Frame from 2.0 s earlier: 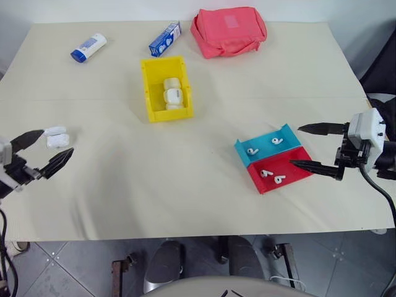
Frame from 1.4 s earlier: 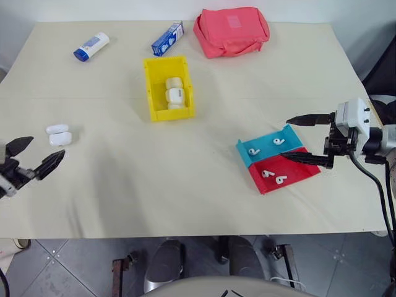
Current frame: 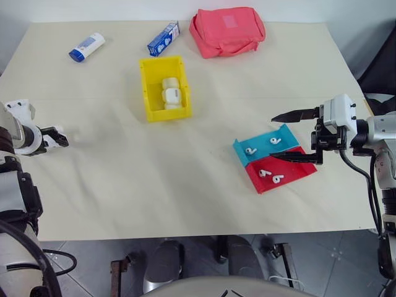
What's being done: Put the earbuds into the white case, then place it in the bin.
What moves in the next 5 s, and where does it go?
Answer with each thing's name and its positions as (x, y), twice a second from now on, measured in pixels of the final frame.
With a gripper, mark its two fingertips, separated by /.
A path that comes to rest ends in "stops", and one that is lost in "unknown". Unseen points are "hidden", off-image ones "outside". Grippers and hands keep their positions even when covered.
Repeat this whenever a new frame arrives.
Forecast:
white earbud charging case: (56, 137) (56, 137) (56, 137) (97, 117) (165, 83) (201, 91) (208, 118) (215, 144) (217, 155) stops
left gripper: (54, 128)/(68, 145) (58, 124)/(71, 140) (59, 124)/(73, 139) (99, 105)/(112, 125) (166, 75)/(177, 100) (203, 83)/(211, 112) (211, 109)/(216, 137) (219, 135)/(221, 162) (222, 146)/(223, 173) stops
right gripper: (271, 120)/(269, 154) (276, 119)/(273, 154) (281, 117)/(277, 152) (289, 119)/(284, 154) (299, 123)/(293, 158) (300, 135)/(294, 167) (293, 151)/(288, 179) (286, 168)/(283, 190) (285, 176)/(285, 194) (283, 175)/(284, 188) (281, 175)/(282, 185)

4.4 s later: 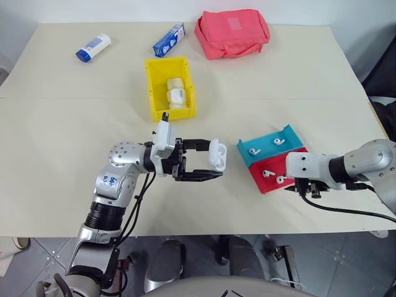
white earbud charging case: (218, 155) (219, 156) (218, 155) (218, 154) (221, 151) (224, 147) (230, 146) (232, 146) (231, 147) (231, 148) (230, 140)
white earbud: (280, 179) (280, 179) (280, 179) (278, 172) (273, 153) (259, 130) (243, 130) (237, 132) (237, 137) (236, 141) (236, 134)
left gripper: (222, 146)/(223, 174) (223, 146)/(224, 174) (222, 146)/(224, 174) (223, 145)/(224, 172) (225, 142)/(226, 170) (228, 138)/(230, 167) (234, 136)/(235, 164) (235, 136)/(237, 164) (235, 138)/(237, 166) (235, 139)/(236, 166) (234, 132)/(237, 159)
right gripper: (283, 176)/(284, 189) (282, 174)/(282, 185) (280, 175)/(280, 184) (277, 168)/(276, 176) (271, 148)/(269, 157) (257, 124)/(254, 135) (242, 124)/(238, 135) (236, 125)/(232, 136) (236, 131)/(232, 142) (235, 135)/(232, 145) (234, 127)/(230, 150)

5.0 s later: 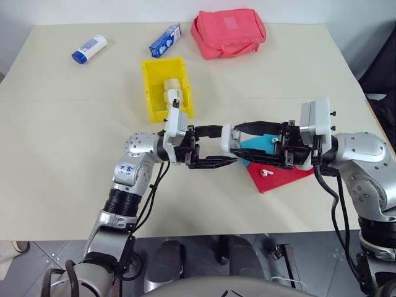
white earbud charging case: (230, 140) (233, 138) (229, 133) (223, 127) (221, 130) (217, 133) (216, 135) stops
white earbud: (236, 134) (238, 132) (234, 127) (228, 121) (225, 125) (221, 128) (220, 130) stops
left gripper: (234, 132)/(237, 159) (236, 129)/(239, 157) (232, 125)/(236, 152) (226, 119)/(231, 145) (223, 123)/(229, 149) (220, 126)/(226, 151) (219, 129)/(225, 153) stops
right gripper: (234, 127)/(230, 150) (244, 122)/(239, 145) (282, 134)/(273, 154) (321, 150)/(308, 167) (299, 139)/(291, 155) (286, 132)/(281, 147) (279, 131)/(277, 146) (275, 133)/(273, 147) (272, 134)/(271, 145) stops

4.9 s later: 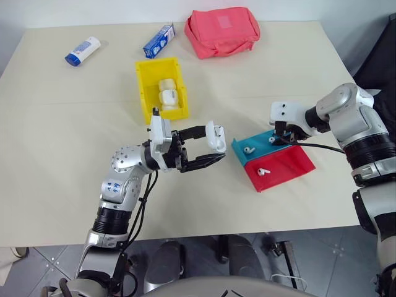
white earbud charging case: (216, 137) (216, 137) (217, 136) (221, 134) (224, 134) (224, 133) (223, 134) (222, 133) (218, 129) (215, 130) (213, 129)
white earbud: (220, 132) (220, 132) (220, 131) (225, 128) (229, 127) (229, 127) (228, 127) (227, 126) (223, 123) (220, 124) (218, 123)
white earbud: (273, 140) (273, 139) (273, 130) (266, 121) (251, 116) (239, 126) (228, 135) (228, 135) (224, 133) (221, 134) (219, 132)
left gripper: (218, 130)/(226, 155) (218, 130)/(226, 155) (219, 129)/(226, 154) (224, 127)/(229, 152) (227, 126)/(231, 150) (227, 126)/(231, 151) (226, 126)/(231, 151) (225, 126)/(229, 150) (220, 123)/(225, 147) (217, 124)/(223, 147) (215, 123)/(220, 146)
right gripper: (273, 135)/(271, 144) (272, 135)/(271, 143) (272, 126)/(270, 134) (265, 117)/(260, 127) (252, 112)/(245, 123) (241, 123)/(233, 132) (231, 133)/(222, 141) (230, 134)/(222, 141) (226, 131)/(218, 138) (223, 131)/(215, 139) (222, 131)/(213, 137)

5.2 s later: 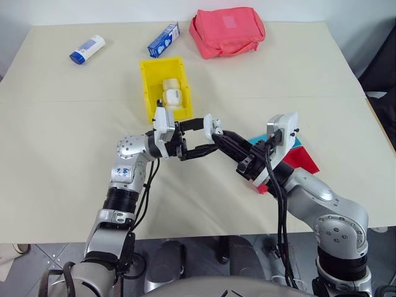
white earbud charging case: (212, 129) (210, 135) (213, 137) (220, 137) (219, 137) (217, 136) (216, 135) (215, 133) (213, 128) stops
white earbud: (217, 123) (216, 129) (218, 131) (225, 131) (224, 132) (223, 130) (222, 129) (220, 127) (218, 123) hidden hidden
white earbud: (218, 131) (215, 138) (218, 141) (225, 142) (224, 143) (222, 142) (221, 141) (219, 138) (217, 134) stops
left gripper: (215, 123)/(220, 146) (213, 130)/(218, 152) (216, 131)/(221, 154) (223, 129)/(226, 155) (222, 129)/(225, 155) (220, 129)/(223, 154) (219, 128)/(221, 154) (218, 125)/(221, 151) (216, 119)/(218, 146) stops
right gripper: (221, 131)/(212, 136) (218, 136)/(210, 142) (220, 138)/(212, 146) (227, 139)/(219, 147) (226, 140)/(217, 147) (225, 139)/(217, 146) (225, 139)/(216, 146) (229, 140)/(217, 155) (253, 144)/(241, 160) (226, 128)/(220, 138) (204, 115)/(204, 119)

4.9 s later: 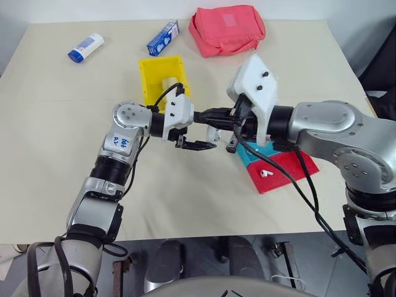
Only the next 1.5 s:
white earbud charging case: (213, 129) (211, 126) (205, 98) (180, 77)
left gripper: (214, 119)/(217, 146) (211, 114)/(214, 140) (202, 89)/(212, 111) (173, 68)/(191, 85)
right gripper: (199, 114)/(198, 118) (241, 123)/(240, 126) (282, 129)/(272, 154) (293, 127)/(277, 155)

